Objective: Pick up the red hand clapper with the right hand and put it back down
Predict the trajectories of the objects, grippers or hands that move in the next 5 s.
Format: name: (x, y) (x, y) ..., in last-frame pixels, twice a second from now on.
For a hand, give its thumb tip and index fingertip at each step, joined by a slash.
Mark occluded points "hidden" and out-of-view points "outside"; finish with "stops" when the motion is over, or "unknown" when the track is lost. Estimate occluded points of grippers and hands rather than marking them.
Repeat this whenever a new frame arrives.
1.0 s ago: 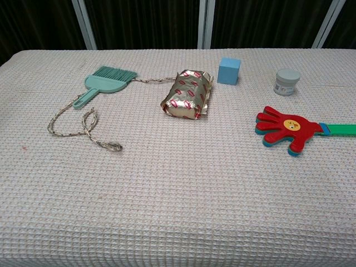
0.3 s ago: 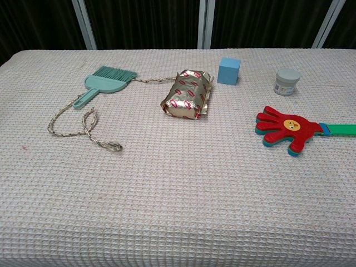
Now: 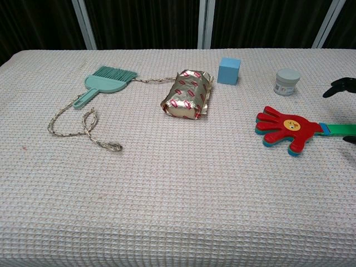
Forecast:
red hand clapper: (303, 130) (303, 130) (303, 130) (303, 130) (302, 127) (299, 104) (304, 57) (307, 19) (285, 43) (282, 75) (314, 12)
right hand: (343, 139)/(323, 96) (325, 137)/(311, 109) (317, 136)/(306, 116) (313, 138)/(305, 120) (314, 133)/(307, 118) (311, 110)/(308, 95) (313, 70)/(315, 54) (314, 39)/(319, 20) (297, 58)/(300, 39) (293, 76)/(290, 68) (308, 16)/(305, 25)

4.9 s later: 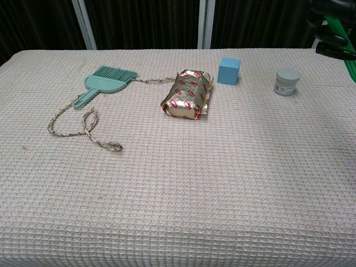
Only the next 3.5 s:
red hand clapper: (322, 3) (283, 49) (276, 75) hidden (301, 31) (297, 80) (305, 109) (301, 137)
right hand: (310, 5)/(308, 19) (297, 60)/(294, 47) (295, 81)/(292, 64) outside (320, 45)/(319, 23) (315, 82)/(311, 65) (326, 112)/(319, 89) (330, 139)/(313, 87)

